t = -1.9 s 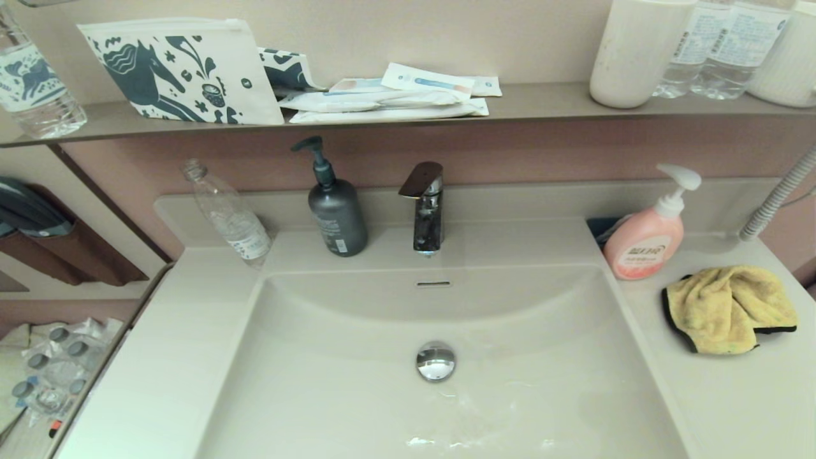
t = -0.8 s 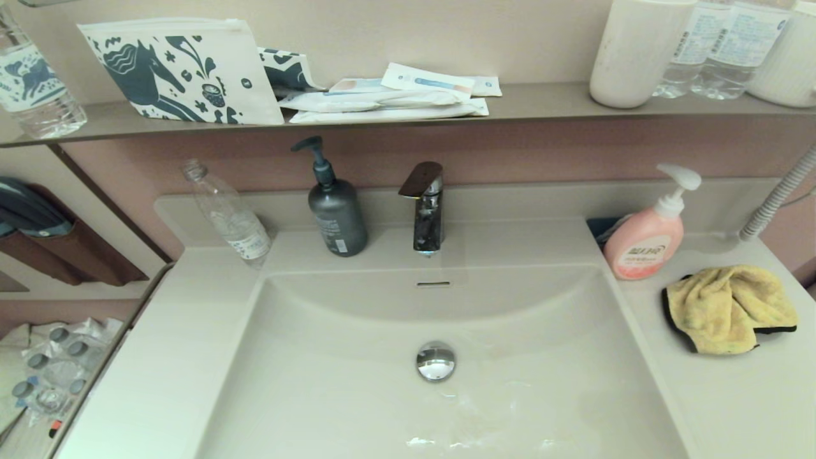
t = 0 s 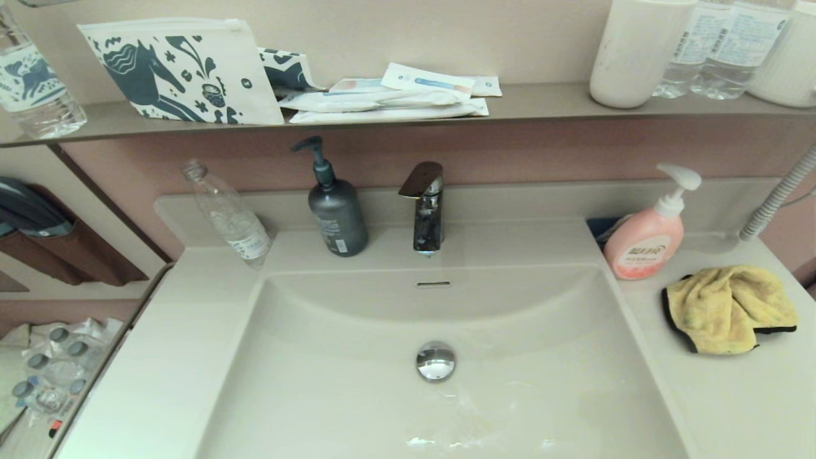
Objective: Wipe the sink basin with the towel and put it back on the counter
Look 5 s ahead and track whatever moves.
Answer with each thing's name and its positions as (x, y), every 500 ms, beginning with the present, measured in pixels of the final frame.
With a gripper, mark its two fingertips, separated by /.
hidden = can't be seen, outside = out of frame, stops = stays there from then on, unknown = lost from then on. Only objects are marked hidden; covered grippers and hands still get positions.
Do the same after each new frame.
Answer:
robot's left gripper: outside (102, 392)/(103, 393) (201, 293)/(202, 294) (283, 250)/(284, 251) (341, 230)/(343, 230) (390, 232)/(391, 232) (411, 228)/(412, 228) (422, 210)/(424, 210) (417, 190)/(418, 190) (411, 173)/(412, 173) (403, 166)/(405, 167)

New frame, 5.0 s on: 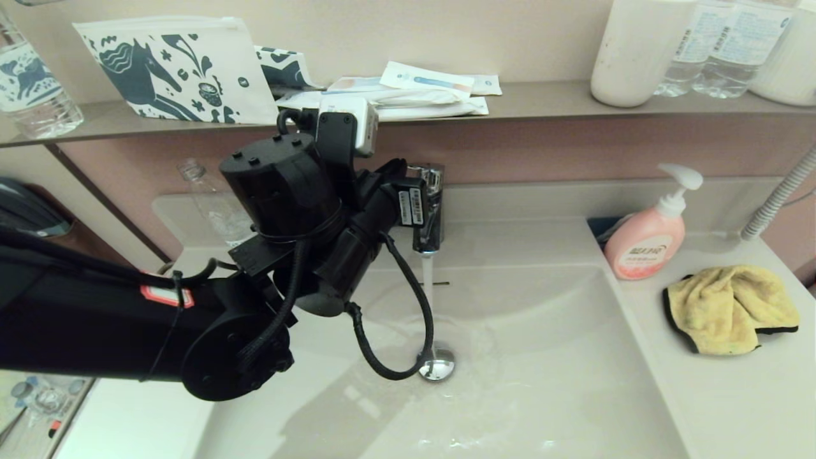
robot's left gripper: (403, 166)/(405, 167) (406, 158)/(407, 158) (419, 156)/(420, 156) (410, 169)/(412, 170) (407, 181)/(409, 182) (366, 208)/(367, 208) (263, 235)/(264, 236) (9, 242)/(12, 242) outside outside outside

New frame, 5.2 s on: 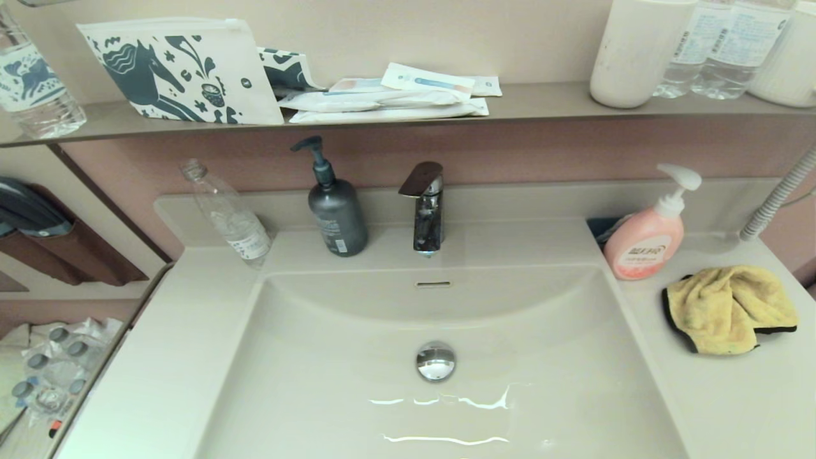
robot's right gripper: outside outside outside outside outside outside (804, 319)/(806, 319) (762, 320)/(780, 319) (742, 306)/(799, 299) (723, 299)/(789, 289) (708, 298)/(772, 286)

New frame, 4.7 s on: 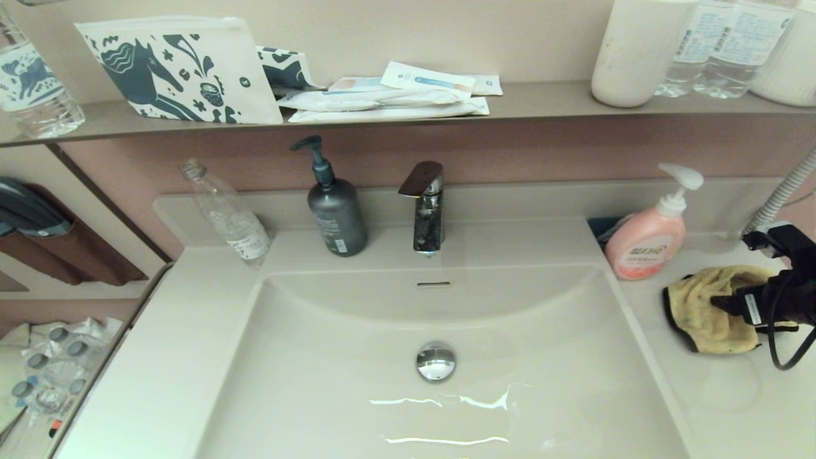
yellow towel with black trim: (727, 307) (715, 305) (714, 306) (725, 308) (732, 306) (659, 326) (565, 384) (527, 415) (518, 416) (484, 424) (432, 424)
robot's right gripper: (718, 298)/(783, 287) (701, 301)/(763, 289) (701, 309)/(740, 301) (737, 303)/(744, 302) (758, 289)/(766, 289) (677, 289)/(686, 289) (577, 361)/(586, 361) (537, 394)/(545, 394) (538, 402)/(546, 403) (502, 418)/(509, 419) (438, 421)/(445, 421)

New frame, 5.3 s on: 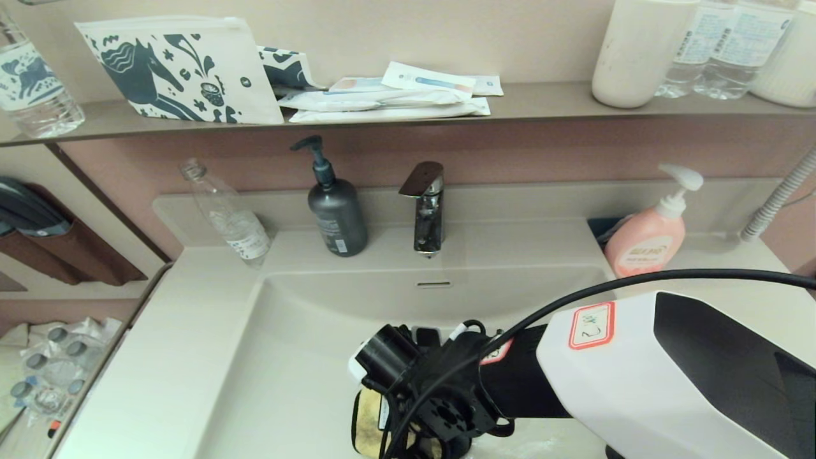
yellow towel with black trim: (403, 421) (378, 407) (373, 385) (391, 363) (421, 342) (456, 340) (480, 374) (450, 399) (411, 401) (391, 401) (447, 397)
robot's right gripper: (411, 405)/(418, 405) (382, 380)/(389, 380) (387, 355)/(392, 354) (418, 338)/(423, 337) (455, 332)/(460, 331) (496, 344)/(502, 343) (508, 392)/(514, 390) (451, 410)/(457, 408) (387, 395)/(393, 394) (427, 389)/(433, 388) (488, 396)/(493, 395)

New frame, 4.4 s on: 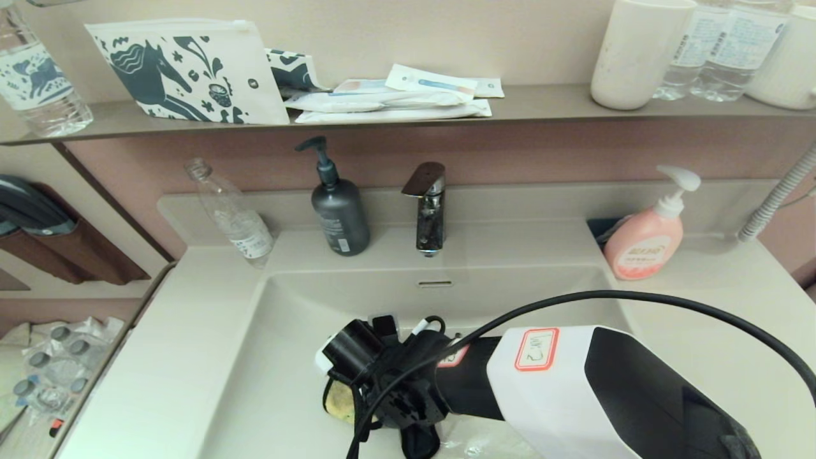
yellow towel with black trim: (380, 402) (436, 398) (483, 390) (475, 363) (445, 341) (430, 343) (391, 397) (410, 415) (453, 420) (491, 390) (481, 356)
robot's right gripper: (414, 391)/(420, 389) (473, 395)/(479, 393) (519, 377)/(525, 375) (488, 345)/(493, 345) (440, 350)/(445, 350) (417, 364)/(423, 363) (402, 386)/(408, 384) (430, 397)/(436, 395) (479, 400)/(484, 397) (517, 365)/(522, 363) (487, 327)/(492, 326)

